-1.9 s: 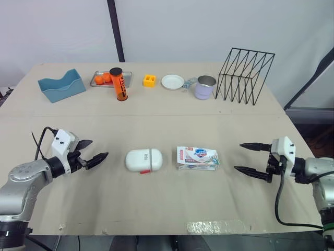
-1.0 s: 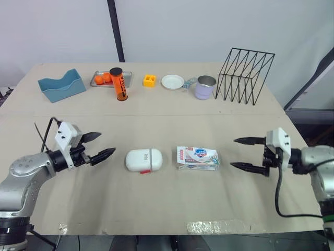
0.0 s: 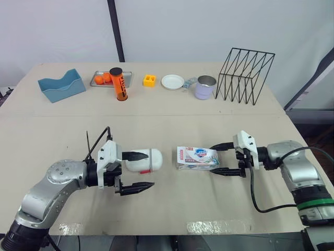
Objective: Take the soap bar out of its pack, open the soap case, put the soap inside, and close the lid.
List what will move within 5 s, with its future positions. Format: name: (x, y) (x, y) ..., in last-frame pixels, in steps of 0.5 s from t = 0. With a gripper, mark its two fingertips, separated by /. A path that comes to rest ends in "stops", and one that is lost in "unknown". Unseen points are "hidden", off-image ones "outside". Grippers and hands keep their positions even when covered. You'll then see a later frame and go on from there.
printed cardboard soap pack: (198, 158) (198, 158) (198, 158) (198, 158) (198, 158) (198, 158) (198, 158) (200, 157) (206, 154) (210, 155) (230, 151)
right gripper: (209, 149)/(209, 170) (209, 149)/(209, 170) (209, 149)/(209, 170) (211, 150)/(209, 168) (211, 150)/(210, 167) (212, 151)/(210, 166) (212, 151)/(210, 166) (214, 149)/(212, 164) (220, 140)/(219, 157) (224, 140)/(223, 158) (247, 140)/(243, 154)

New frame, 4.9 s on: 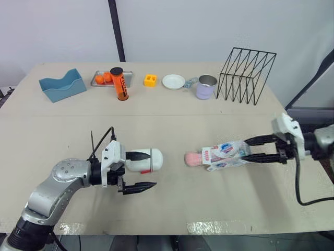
printed cardboard soap pack: (226, 156) (245, 134) (251, 135) (249, 142) (248, 143) stops
left gripper: (151, 156)/(157, 183) (152, 156)/(157, 182) (152, 155)/(157, 182) (153, 152)/(159, 178) (153, 150)/(160, 175) (146, 150)/(152, 175) (134, 149)/(139, 173) (130, 150)/(133, 173) (131, 151)/(132, 175) (134, 151)/(134, 174) (136, 152)/(137, 174)
right gripper: (243, 142)/(241, 158) (263, 131)/(255, 140) (268, 139)/(258, 144) (265, 149)/(255, 154) (268, 147)/(257, 157) (237, 135)/(231, 154) (194, 135)/(196, 160) (177, 139)/(181, 166) (173, 140)/(176, 166) stops

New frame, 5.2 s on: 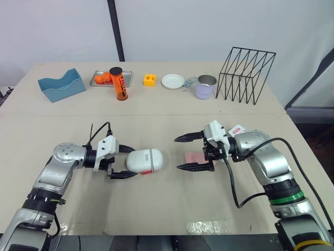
white soap case body: (140, 161) (140, 161) (140, 161) (140, 161) (141, 160) (145, 158) (147, 157) (149, 156) stops
white soap case lid: (158, 159) (158, 159) (158, 159) (158, 159) (159, 158) (163, 157) (166, 155) (168, 154) (169, 154) (170, 155) (172, 155)
left gripper: (137, 152)/(138, 174) (137, 152)/(138, 174) (137, 152)/(138, 174) (137, 153)/(138, 173) (138, 152)/(139, 172) (142, 147)/(143, 170) (144, 145)/(145, 169) (146, 144)/(147, 168) stops
right gripper: (174, 141)/(176, 167) (173, 141)/(175, 167) (172, 142)/(174, 169) (172, 142)/(174, 169) (172, 141)/(172, 165) (172, 145)/(166, 158) (171, 148)/(163, 156) (169, 151)/(162, 155) (170, 151)/(164, 156) (171, 152)/(165, 156) (172, 153)/(167, 156)

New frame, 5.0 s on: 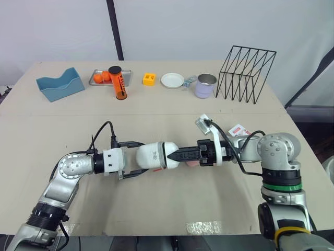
white soap case body: (151, 156) (153, 157) (152, 158) (152, 158) (152, 158) (152, 158) (151, 159) (148, 163) (137, 165) (137, 171) (135, 166)
white soap case lid: (172, 155) (184, 152) (230, 144) (231, 151) (232, 157) (230, 156) stops
gray slotted soap tray: hidden (156, 158) (154, 159) (155, 159) (155, 159) (155, 159) (154, 159) (151, 164) (141, 165) (141, 172) (145, 168)
left gripper: (147, 145)/(149, 168) (146, 147)/(150, 170) (146, 149)/(149, 172) (146, 148)/(149, 172) (146, 148)/(149, 173) (146, 148)/(149, 173) (145, 149)/(148, 173) (142, 153)/(145, 177) (133, 153)/(131, 177) (132, 159)/(128, 182) (131, 154)/(127, 177)
right gripper: (172, 153)/(167, 156) (184, 150)/(180, 153) (230, 139)/(225, 149) (231, 145)/(228, 157) (233, 150)/(230, 164) (233, 147)/(228, 166) (214, 132)/(214, 155) (188, 148)/(194, 178) (184, 146)/(188, 176) (181, 149)/(186, 177) (181, 148)/(184, 176)

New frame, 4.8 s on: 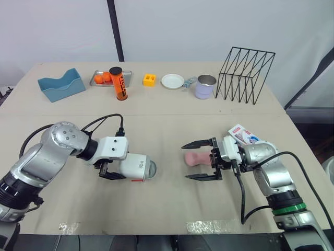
white soap case body: (135, 167) (136, 164) (131, 165) (122, 167) (120, 167) (119, 169) stops
gray slotted soap tray: (140, 168) (153, 168) (158, 170) stops
left gripper: (130, 155)/(126, 178) (133, 153)/(129, 175) (127, 154)/(123, 176) (119, 155)/(115, 178) (117, 156)/(113, 178) (116, 158)/(113, 180) (116, 159)/(112, 181) (115, 159)/(111, 182) (121, 154)/(117, 178) (137, 152)/(136, 178) (147, 162)/(147, 190)
right gripper: (181, 148)/(185, 177) (181, 147)/(184, 176) (181, 147)/(184, 175) (181, 146)/(184, 175) (181, 146)/(185, 174) (182, 145)/(185, 173) (182, 147)/(186, 175) (184, 149)/(189, 177) (187, 149)/(191, 176) (193, 145)/(196, 171) (197, 144)/(200, 167)

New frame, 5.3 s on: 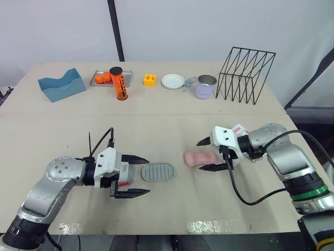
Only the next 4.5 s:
pink soap bar: (200, 159) (200, 159) (200, 159) (200, 159) (199, 157) (197, 153) (195, 148) (182, 155) (167, 163) (154, 170)
left gripper: (150, 162)/(151, 190) (147, 159)/(150, 185) (146, 159)/(150, 185) (146, 159)/(149, 185) (145, 159)/(149, 186) (143, 158)/(147, 185) (140, 157)/(144, 184) (135, 155)/(139, 182) (130, 154)/(133, 180) (125, 152)/(128, 178)
right gripper: (196, 145)/(198, 168) (195, 145)/(197, 168) (195, 147)/(197, 169) (195, 148)/(198, 169) (195, 151)/(197, 163) (193, 147)/(195, 159) (191, 143)/(193, 155) (179, 149)/(180, 161) (163, 157)/(164, 170) (151, 164)/(152, 177)

